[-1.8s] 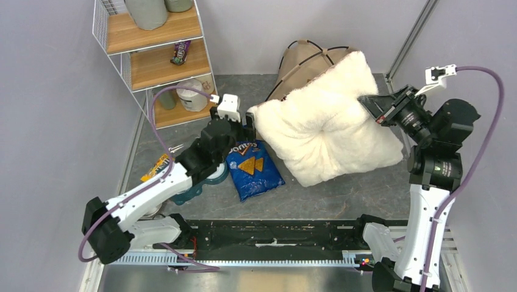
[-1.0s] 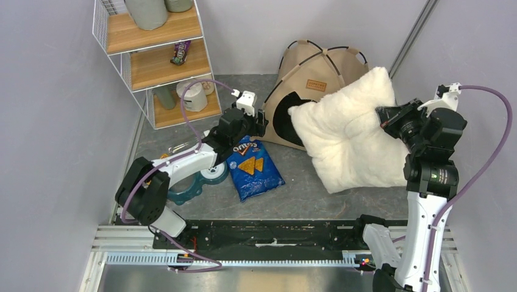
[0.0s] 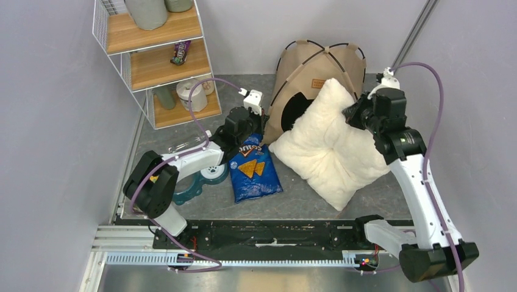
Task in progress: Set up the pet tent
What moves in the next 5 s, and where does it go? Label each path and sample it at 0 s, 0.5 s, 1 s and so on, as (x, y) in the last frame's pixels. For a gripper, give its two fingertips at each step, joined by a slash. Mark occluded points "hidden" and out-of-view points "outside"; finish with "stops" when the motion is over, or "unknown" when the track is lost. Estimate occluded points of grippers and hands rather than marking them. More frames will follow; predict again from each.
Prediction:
white fluffy cushion: (330, 146) (329, 140) (327, 134) (326, 134) (328, 135) (334, 134) stops
robot's right gripper: (345, 111)/(345, 111) (364, 87)/(364, 87) (334, 100)/(334, 100) (315, 117)/(315, 117) (305, 110)/(305, 110) (301, 106)/(318, 108) (308, 112)/(332, 113) (300, 136)/(322, 136) (305, 122)/(327, 118) (318, 117)/(318, 117) (315, 110)/(333, 116)

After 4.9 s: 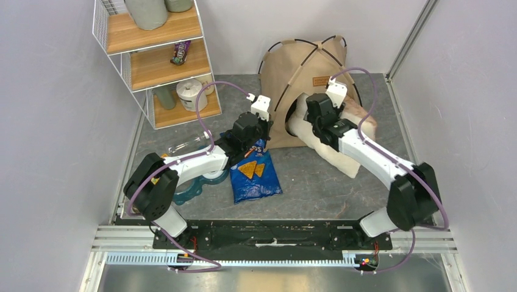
white fluffy cushion: (334, 131) (334, 130) (334, 130) (334, 129) (333, 129) (330, 130) (316, 134) (311, 133) (315, 132) (317, 130) (318, 127)
robot's right gripper: (314, 111)/(329, 116) (320, 112)/(345, 113) (304, 137)/(325, 135) (305, 133)/(327, 129) (303, 133)/(323, 132) (315, 133)/(315, 133) (303, 114)/(303, 114) (303, 112)/(313, 119) (321, 107)/(344, 115) (297, 131)/(319, 129) (295, 133)/(295, 133)

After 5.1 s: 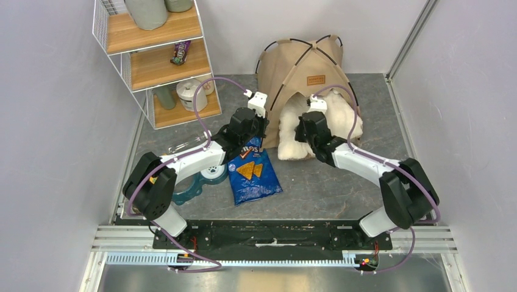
white fluffy cushion: (318, 126) (316, 119) (313, 119) (311, 118) (310, 117) (308, 115) (308, 114) stops
robot's right gripper: (298, 129)/(298, 129) (302, 108)/(302, 108) (294, 106)/(302, 110) (312, 111)/(329, 118) (325, 123)/(335, 127) (320, 107)/(320, 107) (319, 106)/(327, 108) (318, 109)/(335, 114) (288, 127)/(302, 129) (283, 119)/(299, 123) (308, 110)/(330, 116)

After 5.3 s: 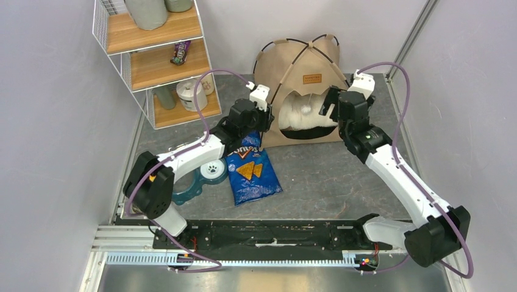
white fluffy cushion: (309, 111) (324, 113) (341, 118) (333, 117) (323, 115) (323, 116) (333, 118) stops
tan pet tent: (304, 92) (313, 94) (326, 99) (321, 97) (319, 95) (321, 96) (335, 100) (341, 102) stops
robot's left gripper: (267, 114)/(273, 117) (295, 119)/(295, 119) (314, 127)/(314, 127) (294, 120)/(294, 120) (280, 113)/(281, 113) (281, 112)/(281, 112) (294, 104)/(294, 104) (281, 106)/(297, 115) (243, 102)/(264, 107) (196, 138)/(219, 137) (181, 150)/(205, 144)
robot's right gripper: (327, 102)/(350, 107) (337, 102)/(362, 108) (339, 108)/(364, 113) (338, 88)/(363, 93) (343, 81)/(367, 77) (352, 74)/(352, 74) (375, 79)/(375, 79) (368, 85)/(395, 84) (340, 90)/(358, 90) (248, 149)/(262, 145) (243, 169)/(256, 165)

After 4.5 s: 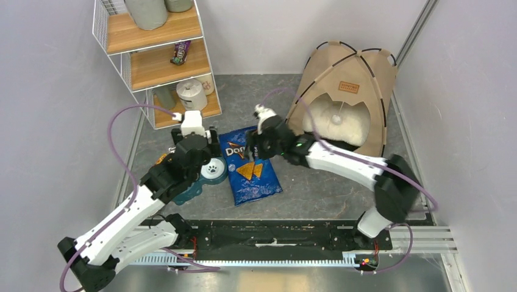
blue Doritos bag: (250, 166) (251, 161) (258, 159) stops
clear plastic bottle: hidden (189, 145) (189, 145) (188, 144) (186, 144) (186, 143) (187, 140) (186, 131) (179, 120) (180, 115) (184, 107)
robot's left gripper: (193, 139)/(216, 137) (181, 150)/(205, 144) (180, 145)/(202, 136) (164, 146)/(186, 136) (158, 151)/(182, 141) (157, 151)/(181, 142) (156, 152)/(180, 143) (158, 152)/(182, 144) (156, 148)/(180, 140) (155, 147)/(179, 138) (167, 122)/(192, 111)
robot's right gripper: (245, 154)/(259, 150) (244, 168)/(257, 164) (243, 151)/(258, 148) (209, 136)/(226, 140) (205, 132)/(214, 142) (205, 131)/(209, 139) (208, 131)/(210, 136) (208, 119)/(209, 124) (201, 116)/(201, 120) (202, 117)/(202, 122) (208, 104)/(206, 110)

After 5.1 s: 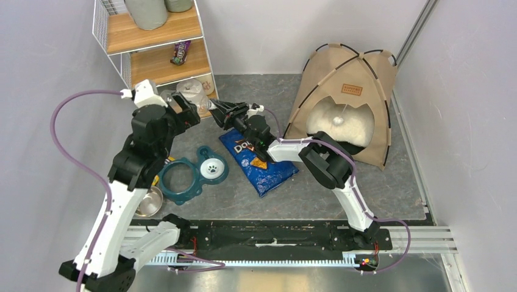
clear plastic bottle: (187, 103) (194, 94) (195, 94) (195, 96) (189, 109) (190, 130) (194, 140) (193, 139) (197, 139) (198, 142) (199, 145)
robot's left gripper: (170, 116)/(193, 105) (167, 104)/(188, 91) (169, 97)/(186, 84) (173, 96)/(185, 86) (158, 101)/(174, 92) (169, 125)/(185, 119) (177, 127)/(194, 123) (178, 126)/(195, 123) (182, 125)/(199, 122) (183, 129)/(200, 126) (181, 133)/(198, 129)
robot's right gripper: (211, 101)/(208, 107) (217, 95)/(214, 101) (215, 97)/(212, 102) (215, 97)/(213, 103) (208, 106)/(208, 124) (220, 141)/(234, 150) (235, 155)/(252, 159) stops

